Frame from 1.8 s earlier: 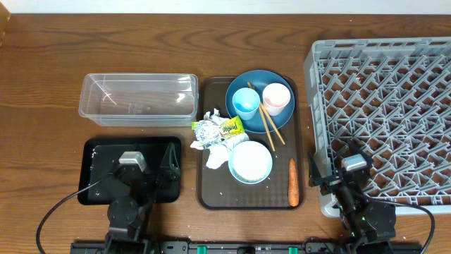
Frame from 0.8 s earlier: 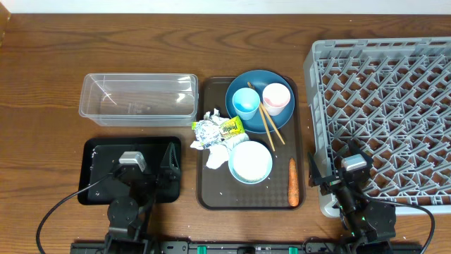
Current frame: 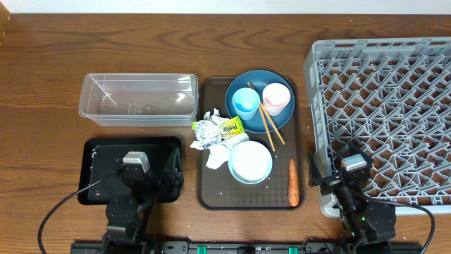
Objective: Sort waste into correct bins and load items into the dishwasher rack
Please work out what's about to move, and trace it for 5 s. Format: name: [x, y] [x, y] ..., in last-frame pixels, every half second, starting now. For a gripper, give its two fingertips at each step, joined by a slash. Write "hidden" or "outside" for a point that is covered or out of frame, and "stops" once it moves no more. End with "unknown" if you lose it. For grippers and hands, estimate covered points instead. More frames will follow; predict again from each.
yellow-green foil snack wrapper: [218, 131] [218, 131] [218, 131] [218, 131] [219, 130] [223, 129] [230, 126] [227, 123] [213, 127] stops
robot's left gripper: [145, 148]/[178, 150] [132, 164]/[171, 161] [167, 146]/[193, 142] [189, 144]/[215, 147] [192, 138]/[217, 140] [198, 134]/[219, 136] [208, 124]/[209, 124] [206, 123]/[207, 123] [165, 101]/[165, 101] [166, 129]/[185, 124] [178, 133]/[197, 131]

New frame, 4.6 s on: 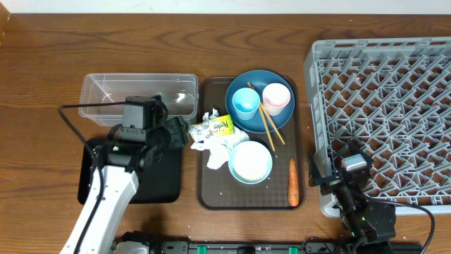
yellow-green foil snack wrapper: [211, 128] [213, 128] [215, 127] [217, 127] [218, 126] [218, 127] [218, 127] [203, 123] [179, 117] [156, 110] hidden
robot's left gripper: [168, 130]/[188, 126] [183, 131]/[199, 131] [193, 131]/[203, 131] [187, 134]/[202, 134] [198, 145]/[215, 132] [200, 132]/[214, 115] [203, 124]/[206, 121] [202, 118]/[202, 117] [156, 101]/[156, 101] [134, 106]/[146, 89] [128, 86]/[145, 75]

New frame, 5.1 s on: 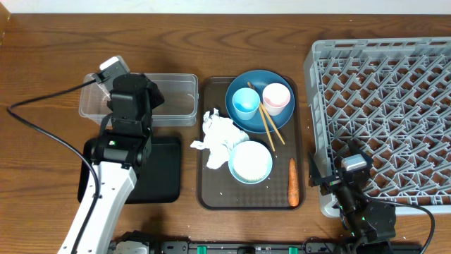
yellow-green foil snack wrapper: hidden [142, 165] hidden hidden [142, 172] [142, 172] [153, 174] [143, 136] [150, 112] [156, 105] [157, 104]
robot's left gripper: [131, 83]/[142, 77] [128, 145]/[151, 136] [138, 163]/[163, 156] [150, 162]/[164, 158] [155, 162]/[156, 162] [139, 153]/[161, 147] [157, 153]/[158, 153] [140, 109]/[141, 109] [152, 70]/[153, 70] [140, 83]/[167, 73] [178, 127]/[211, 126]

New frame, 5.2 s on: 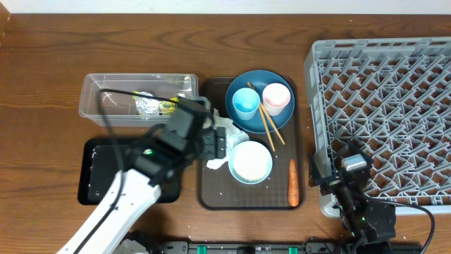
large white napkin: [221, 143] [220, 142] [219, 141] hidden hidden [219, 140] [219, 140] [220, 140] [216, 130] [195, 102] [165, 93]
light blue bowl: [250, 162] [249, 159] [245, 154] [245, 153] [246, 157] [248, 163] [250, 167] [252, 171] stops
white rice: [250, 162] [249, 159] [245, 153] [245, 153] [246, 157] [248, 163] [250, 167] [252, 171] stops
robot's left gripper: [195, 135]/[227, 138] [211, 136]/[241, 142] [210, 137]/[239, 144] [211, 133]/[243, 140] [205, 122]/[238, 128] [210, 130]/[239, 135] [207, 129]/[239, 134] [209, 134]/[229, 137] [219, 122]/[220, 122] [187, 95]/[189, 95] [146, 88]/[167, 80]

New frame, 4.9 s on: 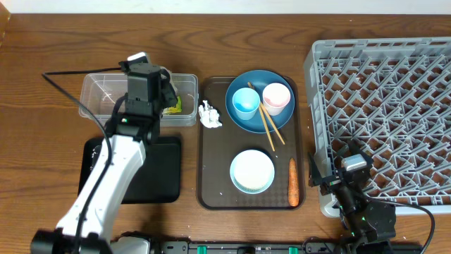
large white napkin: [163, 92] [176, 99] stops
robot's left gripper: [151, 85]/[162, 81] [153, 90]/[184, 79] [194, 114]/[225, 103] [200, 118]/[225, 100] [198, 120]/[218, 104] [206, 117]/[209, 114] [201, 116]/[202, 116] [163, 97]/[167, 94] [153, 102]/[177, 88] [237, 152]/[256, 156] [263, 182]/[281, 189]

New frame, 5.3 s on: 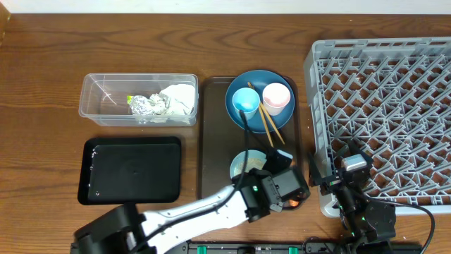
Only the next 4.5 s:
light blue bowl: [252, 171] [250, 171] [237, 167] [202, 159] [145, 149] [128, 152] [123, 151] [129, 150] [136, 149] [142, 147]
white rice: [252, 171] [249, 172] [237, 169] [228, 167] hidden [125, 163] [117, 169] [120, 172] [124, 175] [126, 178]
robot's left gripper: [263, 180]/[281, 188] [261, 175]/[273, 181] [264, 178]/[264, 178] [230, 159]/[231, 159] [164, 139]/[165, 139] [131, 144]/[131, 144] [116, 139]/[116, 138] [117, 138]/[117, 138] [125, 140]/[125, 140] [132, 137]/[131, 137]

